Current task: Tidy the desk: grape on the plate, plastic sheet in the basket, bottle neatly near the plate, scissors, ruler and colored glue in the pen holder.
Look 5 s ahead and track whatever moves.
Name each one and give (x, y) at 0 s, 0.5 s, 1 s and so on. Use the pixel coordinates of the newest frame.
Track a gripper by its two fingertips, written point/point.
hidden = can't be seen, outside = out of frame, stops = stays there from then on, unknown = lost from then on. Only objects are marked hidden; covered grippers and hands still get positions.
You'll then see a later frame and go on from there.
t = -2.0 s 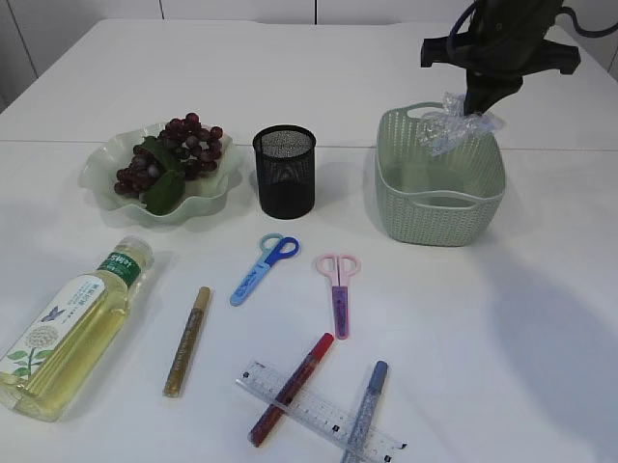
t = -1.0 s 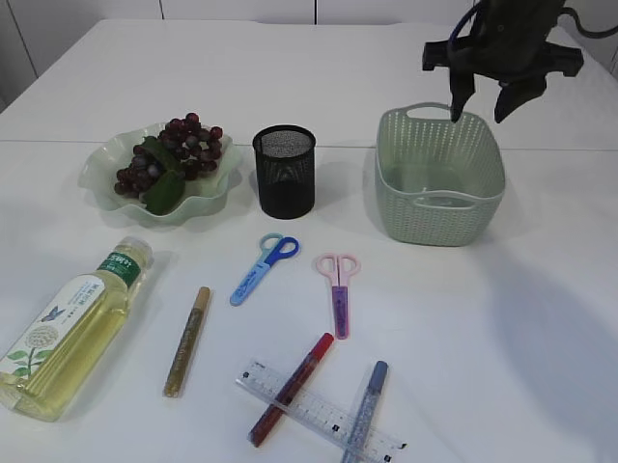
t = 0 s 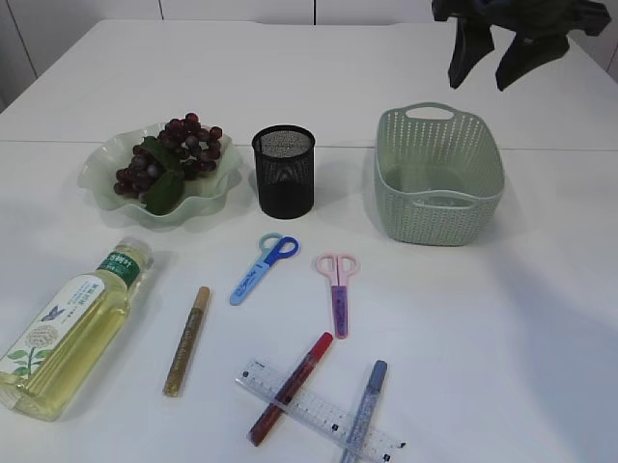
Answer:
robot's left gripper: outside outside outside/(6, 149) outside/(61, 243) (10, 262)/(69, 277) (36, 283)/(89, 298) (40, 278)/(91, 290) (51, 269)/(110, 280) (56, 280)/(114, 290) (61, 297)/(116, 307) (64, 319)/(115, 329)
robot's right gripper: (454, 80)/(497, 82) (540, 176)/(592, 176) (611, 230)/outside (616, 223)/outside outside stops

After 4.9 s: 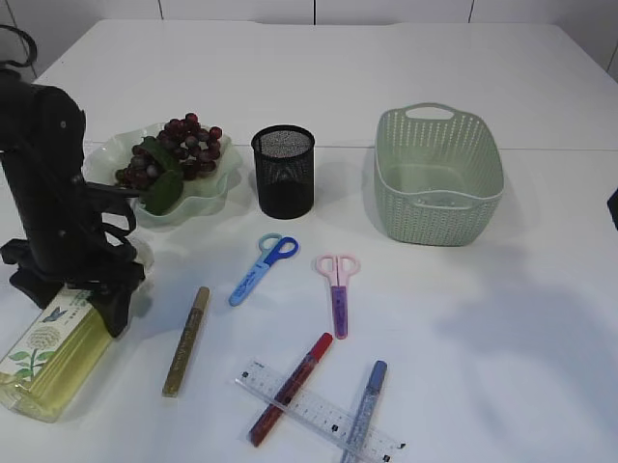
bottle of yellow tea: (72, 333) (72, 332) (74, 330) (66, 335) (51, 286) (43, 221) (50, 169) (64, 177) (87, 193) (105, 201) (106, 202)
robot's left gripper: (63, 317)/(114, 327) (70, 319)/(110, 327) (73, 318)/(110, 326) (70, 325)/(110, 327) (46, 248)/(89, 246) (31, 216)/(73, 213) (41, 149)/(81, 148) (45, 154)/(84, 153) (77, 183)/(113, 184) (97, 190)/(132, 191) (98, 190)/(133, 191)

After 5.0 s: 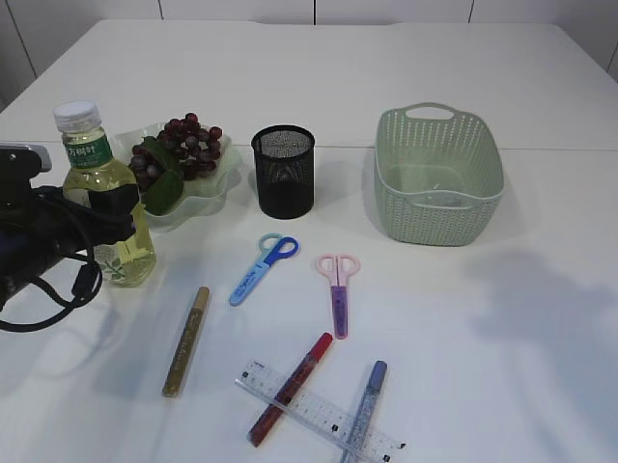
robot's left gripper: (98, 190)/(133, 191) (98, 190)/(135, 191) (112, 190)/(152, 198) (100, 187)/(144, 195) (95, 181)/(141, 188) (95, 180)/(141, 187) (80, 149)/(131, 156) (61, 107)/(115, 113) (38, 88)/(92, 93) outside/(45, 80) outside

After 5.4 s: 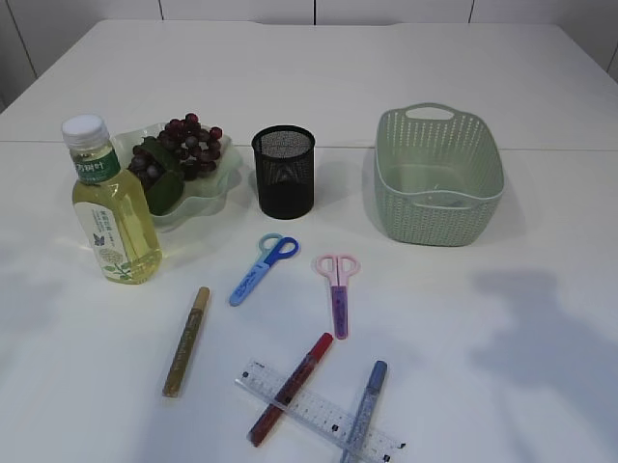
robot's left gripper: outside (65, 218)/(98, 235) (194, 210)/(222, 228) (231, 189)/(261, 201) (242, 225)/(271, 235) (254, 237)/(281, 247) (252, 244)/(279, 255) (247, 252)/(274, 263) (247, 252)/(273, 263) (246, 262)/(272, 273) (248, 262)/(274, 272)

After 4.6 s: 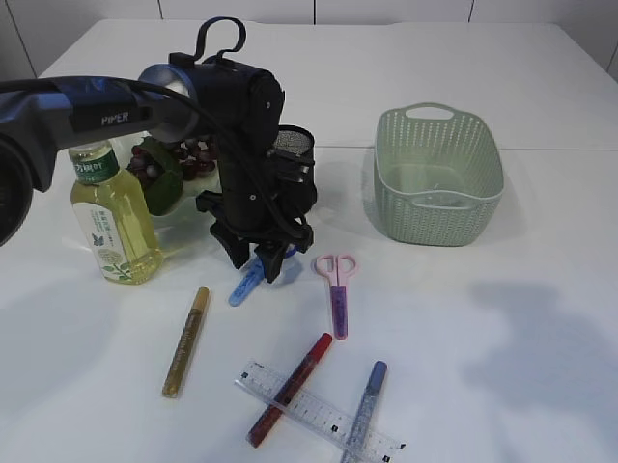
blue scissors: (264, 266) (264, 266) (264, 266) (265, 268) (267, 269) (272, 262) (277, 254) (282, 246) (277, 221) (260, 219) (250, 210)
robot's left gripper: (246, 262)/(272, 273) (249, 262)/(275, 273) (251, 266)/(277, 277) (256, 268)/(273, 275) (258, 270)/(269, 274) (260, 270)/(270, 274) (269, 274)/(279, 277) (273, 249)/(283, 252) (269, 218)/(280, 220) (249, 219)/(261, 221) (242, 208)/(254, 212)

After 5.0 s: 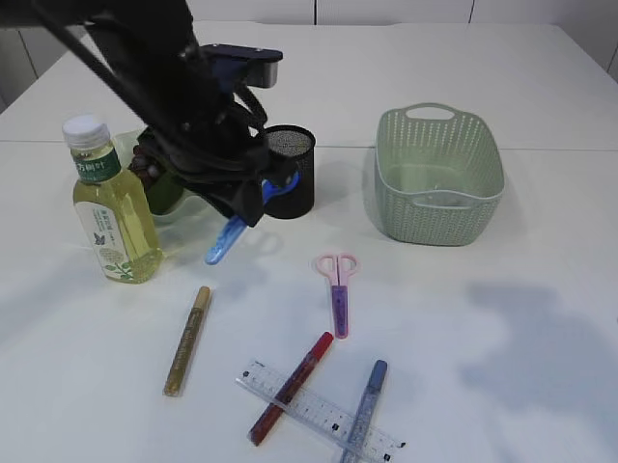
blue scissors: (250, 210) (288, 96) (313, 57) (301, 63) (289, 68) (290, 75) (288, 78) (289, 89) (290, 103) (288, 110) (288, 151)
robot's left gripper: (242, 208)/(254, 212) (276, 106)/(287, 110) (305, 65)/(316, 69) (288, 62)/(299, 65) (285, 75)/(295, 78) (287, 82)/(297, 85) (285, 85)/(296, 88) (285, 104)/(296, 106) (287, 108)/(298, 111) (283, 107)/(296, 109) (281, 112)/(295, 115)

